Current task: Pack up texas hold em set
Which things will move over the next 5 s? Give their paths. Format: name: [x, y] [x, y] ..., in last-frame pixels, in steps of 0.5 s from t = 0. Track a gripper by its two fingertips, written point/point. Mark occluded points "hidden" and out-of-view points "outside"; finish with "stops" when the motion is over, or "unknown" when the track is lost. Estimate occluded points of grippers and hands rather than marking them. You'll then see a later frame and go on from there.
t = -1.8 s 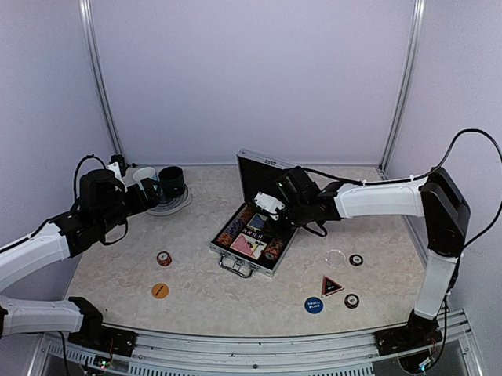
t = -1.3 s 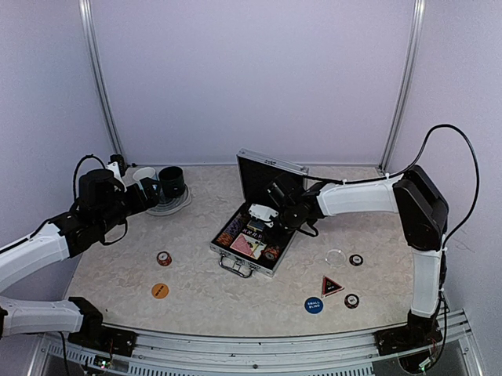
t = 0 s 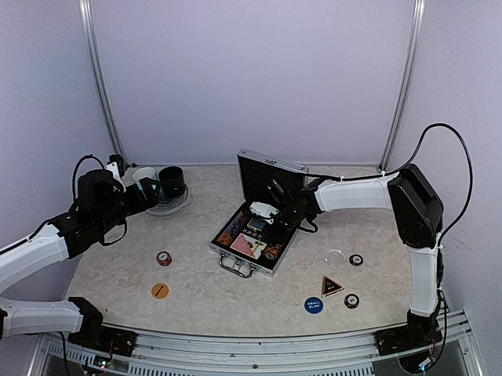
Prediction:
robot's left gripper: [133, 193]/[159, 183] [132, 194]/[158, 184] [132, 194]/[158, 184] [132, 194]/[158, 184] [136, 196]/[162, 187] [141, 232]/[167, 223] [144, 255]/[173, 249] [151, 269]/[181, 264] [145, 287]/[174, 280] [144, 288]/[170, 284] [151, 289]/[174, 288]
robot's right gripper: [264, 241]/[267, 235] [264, 241]/[268, 234] [263, 239]/[268, 231] [262, 224]/[267, 215] [286, 240]/[295, 231] [278, 240]/[289, 229] [277, 253]/[292, 237] [279, 258]/[297, 239] [277, 259]/[295, 241] [277, 261]/[295, 242] [277, 264]/[294, 245]

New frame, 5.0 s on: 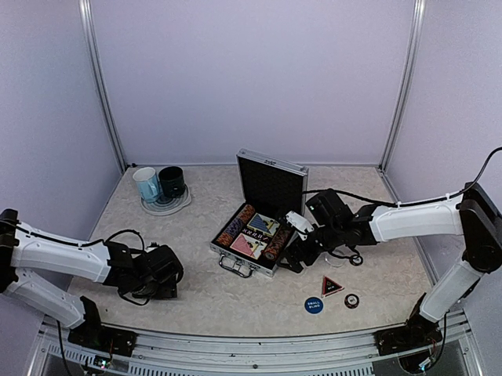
robot's left gripper: [151, 289]/[174, 288] [151, 294]/[173, 291] [152, 293]/[172, 292] [152, 292]/[169, 292] [157, 286]/[173, 286] [151, 285]/[175, 286] [152, 287]/[174, 287] [154, 288]/[174, 287] [155, 289]/[173, 288] [156, 289]/[172, 288] [160, 282]/[176, 281]

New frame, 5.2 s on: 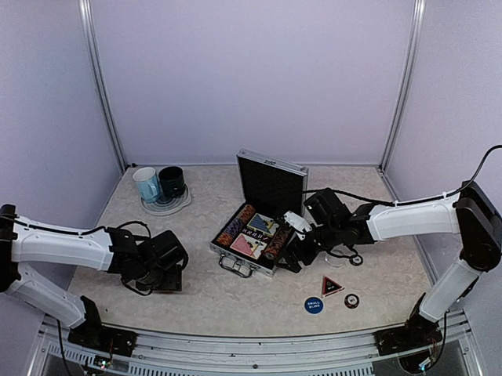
robot's left gripper: [156, 282]/[179, 282] [156, 283]/[178, 283] [158, 286]/[178, 286] [161, 286]/[178, 287] [163, 283]/[179, 283] [175, 262]/[192, 263] [222, 215]/[238, 218] [249, 209]/[264, 213] [250, 218]/[267, 223] [244, 223]/[268, 232] [237, 211]/[265, 221]
robot's right gripper: [275, 264]/[292, 246] [275, 264]/[292, 246] [275, 264]/[292, 245] [275, 264]/[292, 245] [275, 264]/[292, 245] [275, 264]/[292, 245] [282, 255]/[302, 237] [293, 254]/[314, 237] [298, 254]/[319, 238] [307, 249]/[331, 236] [322, 254]/[347, 244]

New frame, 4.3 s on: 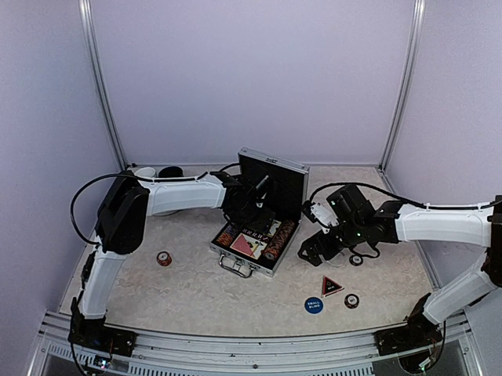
clear round dealer button: [336, 258] [336, 258] [336, 258] [335, 258] hidden hidden hidden hidden hidden hidden [268, 222]
robot's left gripper: [247, 221]/[269, 228] [242, 210]/[269, 219] [235, 210]/[263, 220] [234, 209]/[262, 219] [218, 211]/[246, 218] [185, 199]/[213, 200] [179, 193]/[207, 192] [181, 194]/[209, 193] [183, 197]/[212, 197] [186, 198]/[215, 199] [189, 198]/[218, 200]
robot's right gripper: [300, 254]/[322, 238] [320, 248]/[346, 238] [324, 260]/[346, 251] [325, 262]/[341, 255] [314, 254]/[329, 247] [266, 238]/[280, 226] [257, 235]/[269, 222] [260, 226]/[272, 213] [259, 229]/[275, 211] [277, 237]/[295, 220] [309, 266]/[330, 255]

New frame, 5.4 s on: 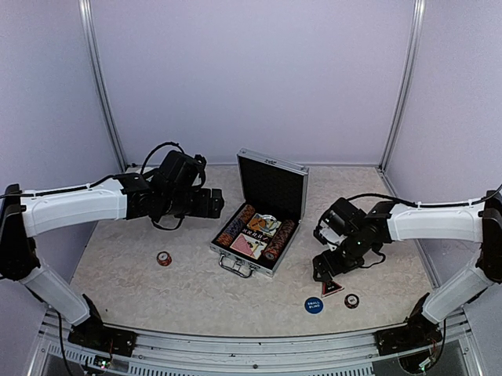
robot's left gripper: [193, 201]/[223, 203] [197, 203]/[227, 206] [198, 203]/[227, 206] [198, 203]/[228, 206] [199, 204]/[229, 207] [199, 204]/[229, 208] [200, 205]/[230, 208] [200, 205]/[230, 208] [187, 201]/[217, 202] [175, 195]/[206, 193] [173, 197]/[204, 195]
robot's right gripper: [314, 279]/[337, 270] [318, 290]/[344, 280] [320, 292]/[345, 280] [321, 294]/[344, 280] [320, 295]/[341, 282] [319, 297]/[338, 283] [321, 296]/[338, 284] [317, 287]/[333, 277] [281, 245]/[296, 233] [253, 228]/[266, 215] [244, 228]/[256, 214]

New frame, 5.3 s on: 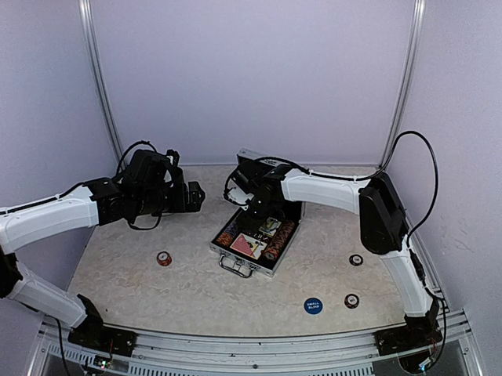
robot's left gripper: [173, 197]/[204, 195] [173, 197]/[204, 195] [173, 197]/[204, 195] [174, 198]/[204, 196] [175, 201]/[205, 199] [177, 205]/[207, 204] stops
robot's right gripper: [245, 231]/[256, 217] [245, 233]/[258, 217] [246, 234]/[258, 218] [254, 230]/[269, 212] [291, 280]/[311, 260] [297, 311]/[316, 291] [302, 313]/[319, 295] [306, 311]/[318, 297] [308, 312]/[321, 298] [310, 311]/[320, 299] [301, 296]/[312, 284]

